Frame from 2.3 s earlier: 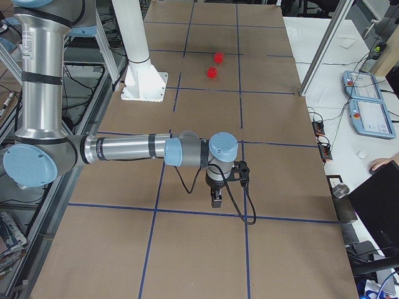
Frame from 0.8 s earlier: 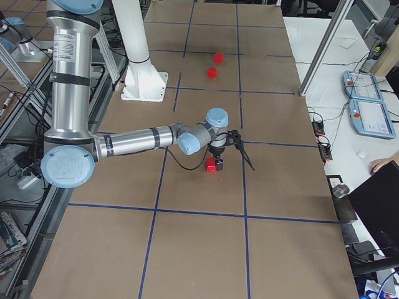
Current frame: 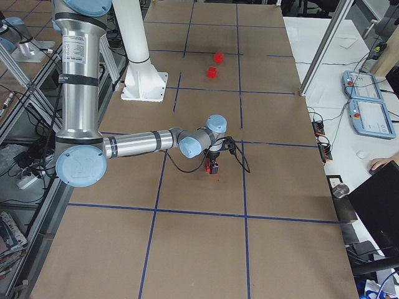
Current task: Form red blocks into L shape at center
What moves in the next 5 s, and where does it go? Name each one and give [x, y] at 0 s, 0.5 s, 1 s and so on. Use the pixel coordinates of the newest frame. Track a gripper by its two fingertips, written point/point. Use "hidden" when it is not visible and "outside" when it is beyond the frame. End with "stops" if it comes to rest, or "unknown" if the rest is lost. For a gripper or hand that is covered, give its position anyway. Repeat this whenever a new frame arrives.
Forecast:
red cube: [211, 164] [211, 164] [213, 157] [218, 135] [219, 117] [216, 101] [214, 85] [212, 85] [211, 86] stops
robot's right gripper: [207, 158]/[212, 173] [208, 159]/[212, 173] [210, 160]/[212, 169] [217, 138]/[219, 146] [222, 106]/[225, 113] [220, 90]/[221, 96] [213, 84]/[213, 89] [209, 86]/[209, 91] [209, 86]/[208, 91] [208, 87]/[208, 92] [209, 82]/[209, 90]

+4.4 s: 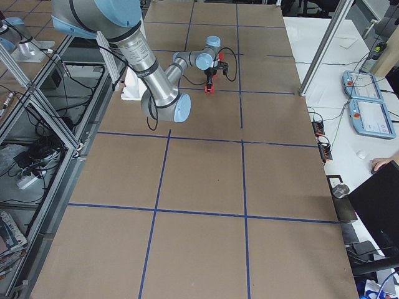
robot's left gripper: outside/[211, 2] outside/[211, 2] outside/[212, 1] outside/[212, 1] outside/[216, 0] outside [227, 0]/[222, 4] [229, 17]/[225, 21] [222, 40]/[218, 46] [217, 57]/[213, 64] [215, 66]/[212, 74]
robot's right gripper: [209, 87]/[208, 92] [209, 85]/[208, 91] [217, 76]/[217, 86] [239, 82]/[240, 93] [254, 117]/[262, 130] [242, 163]/[252, 181] [210, 188]/[215, 209] [204, 186]/[208, 207] stops

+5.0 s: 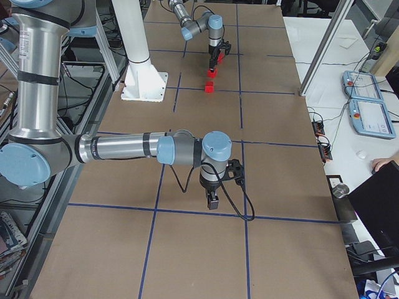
red cube: [212, 72] [212, 72] [216, 74] [221, 76] [223, 79] [219, 84] [217, 87] stops
robot's left gripper: [215, 67]/[212, 74] [215, 72]/[212, 78] [214, 74]/[212, 78] [220, 74]/[220, 79] [225, 82]/[225, 87] [220, 86]/[220, 91] [218, 87]/[218, 92] stops

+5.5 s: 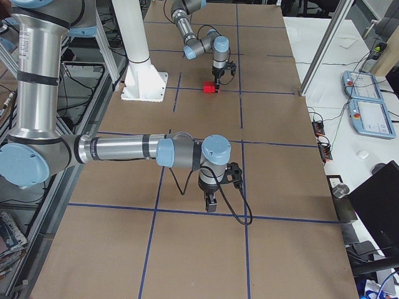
robot's left gripper: [216, 88]/[216, 93] [216, 88]/[216, 93] [216, 88]/[216, 93] [217, 86]/[217, 93] [223, 74]/[223, 82] [225, 56]/[223, 64] [224, 53]/[220, 60] [223, 53]/[220, 60] [223, 54]/[219, 61] [222, 57]/[219, 63] [222, 58]/[220, 62]

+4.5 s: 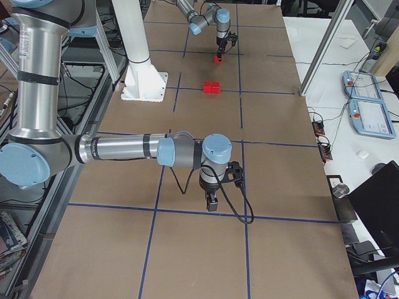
red cube: [218, 58] [220, 55] [221, 52] [222, 54] [220, 65] [218, 77] [216, 80] stops
robot's left gripper: [222, 57]/[219, 63] [222, 58]/[220, 62] [223, 50]/[224, 55] [219, 54]/[226, 56] [216, 67]/[224, 67] [214, 79]/[221, 79] [211, 82]/[219, 82] stops

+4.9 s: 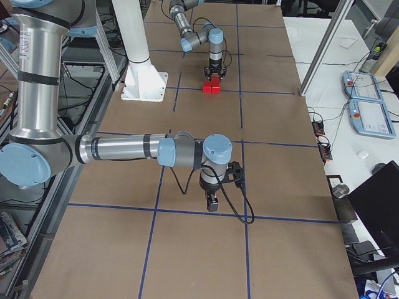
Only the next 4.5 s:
robot's left gripper: [211, 83]/[219, 83] [210, 79]/[223, 80] [208, 67]/[221, 69] [211, 51]/[220, 56] [219, 29]/[222, 35] [222, 5]/[221, 11] outside stops

